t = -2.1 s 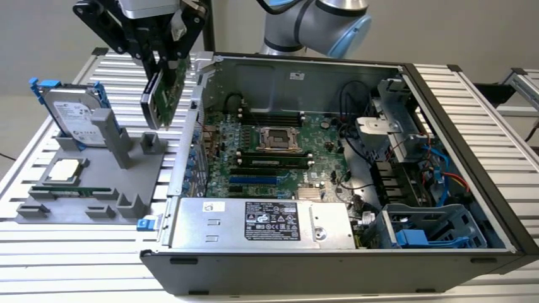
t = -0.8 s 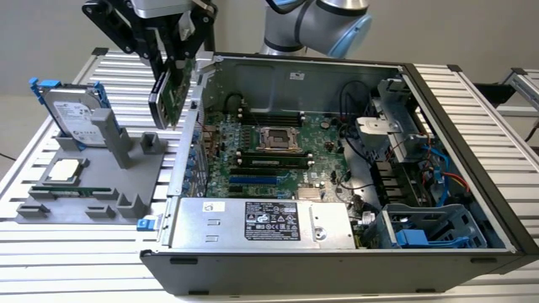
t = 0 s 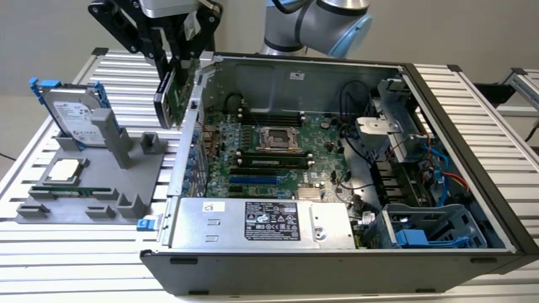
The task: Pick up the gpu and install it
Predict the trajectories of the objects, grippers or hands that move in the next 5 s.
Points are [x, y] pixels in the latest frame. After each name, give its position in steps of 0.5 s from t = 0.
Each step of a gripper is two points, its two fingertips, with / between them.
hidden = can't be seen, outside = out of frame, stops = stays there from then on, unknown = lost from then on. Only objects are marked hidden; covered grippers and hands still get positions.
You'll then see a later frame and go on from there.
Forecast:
graphics card: [176, 91] [178, 91] [181, 91] [183, 91] [185, 91] [188, 91] [190, 90] [192, 90] [194, 90] [196, 90] [199, 90]
gripper: [177, 82]/[177, 82] [180, 81]/[180, 81] [183, 81]/[183, 81] [185, 81]/[185, 81] [187, 81]/[187, 81] [190, 81]/[190, 81] [192, 81]/[192, 81] [194, 80]/[194, 80] [196, 80]/[196, 80] [198, 80]/[198, 80] [201, 80]/[201, 80]

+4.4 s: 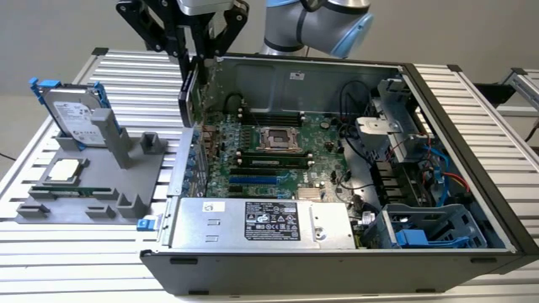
graphics card: [195, 90] [198, 90] [201, 90] [204, 89] [207, 89] [210, 89] [213, 89] [217, 89] [220, 89] [223, 89] [226, 88]
gripper: [198, 80]/[198, 80] [200, 80]/[200, 80] [203, 80]/[203, 80] [207, 80]/[207, 80] [211, 80]/[211, 80] [214, 80]/[214, 80] [217, 80]/[217, 80] [220, 80]/[220, 80] [224, 80]/[224, 80] [227, 80]/[227, 80] [230, 80]/[230, 80]

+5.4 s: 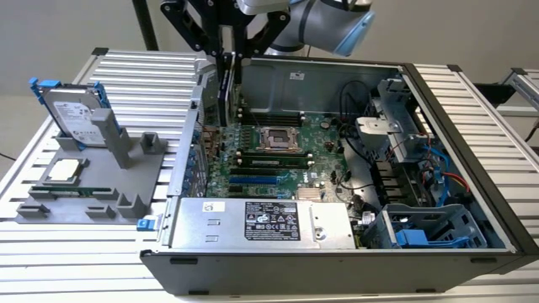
graphics card: [228, 88] [231, 88] [234, 88] [237, 88] [241, 88] [246, 88] [250, 88] [253, 88] [257, 88] [261, 88] [265, 88]
gripper: [232, 80]/[232, 80] [235, 80]/[235, 80] [238, 79]/[238, 79] [241, 79]/[241, 79] [245, 79]/[245, 79] [249, 79]/[249, 79] [253, 79]/[253, 79] [257, 79]/[257, 79] [260, 79]/[260, 79] [264, 78]/[264, 78] [267, 78]/[267, 78]

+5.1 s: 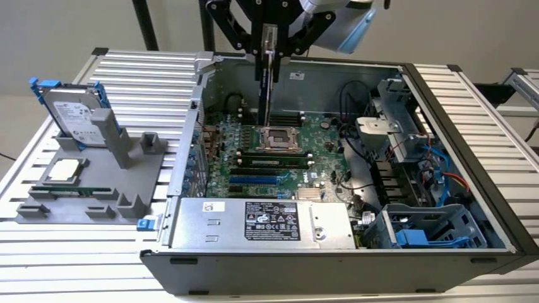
graphics card: [266, 88] [270, 88] [273, 88] [276, 87] [279, 87] [283, 87] [286, 86] [288, 86] stops
gripper: [268, 78]/[268, 78] [271, 78]/[271, 78] [274, 77]/[274, 77] [276, 77]/[276, 77] [280, 77]/[280, 77] [283, 77]/[283, 77] [286, 76]/[286, 76] [289, 76]/[289, 76] stops

